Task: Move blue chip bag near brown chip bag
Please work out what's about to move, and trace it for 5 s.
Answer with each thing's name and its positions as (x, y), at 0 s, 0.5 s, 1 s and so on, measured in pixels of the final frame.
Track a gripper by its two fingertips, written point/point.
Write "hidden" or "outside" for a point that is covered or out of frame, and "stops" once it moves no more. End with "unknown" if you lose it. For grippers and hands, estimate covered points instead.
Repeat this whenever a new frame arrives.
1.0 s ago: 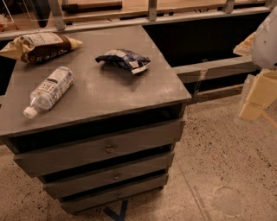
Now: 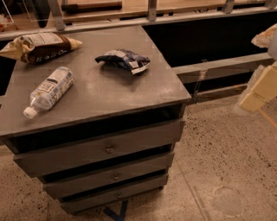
robot gripper: (237, 111)/(253, 41) (218, 83)/(241, 21) (200, 56)/(229, 0) (183, 42)/(213, 0) (172, 49)/(203, 2) (159, 58)/(190, 7) (146, 65)/(177, 17) (133, 72)/(164, 27) (123, 76)/(154, 34) (118, 78)/(148, 39) (115, 80)/(145, 42)

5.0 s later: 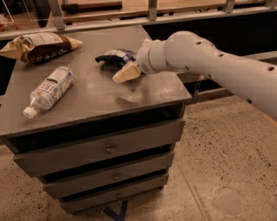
blue chip bag: (124, 61) (124, 61) (119, 61) (112, 60) (105, 50) (95, 41) (89, 38) (84, 40) (79, 41) (79, 55) (79, 59)
robot gripper: (115, 80)/(145, 42) (116, 73)/(134, 51) (116, 66)/(127, 53) (115, 59)/(121, 53) (109, 47)/(114, 42) (101, 36)/(106, 32) (95, 33)/(100, 29) (90, 34)/(95, 29) (85, 35)/(90, 30) (76, 42)/(93, 28) (81, 47)/(103, 27)

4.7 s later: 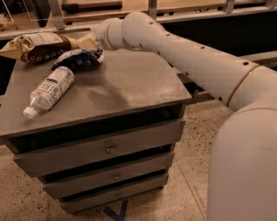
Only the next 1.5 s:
robot gripper: (74, 45)/(93, 27) (85, 47)/(108, 26) (97, 50)/(123, 26) (105, 52)/(132, 25)

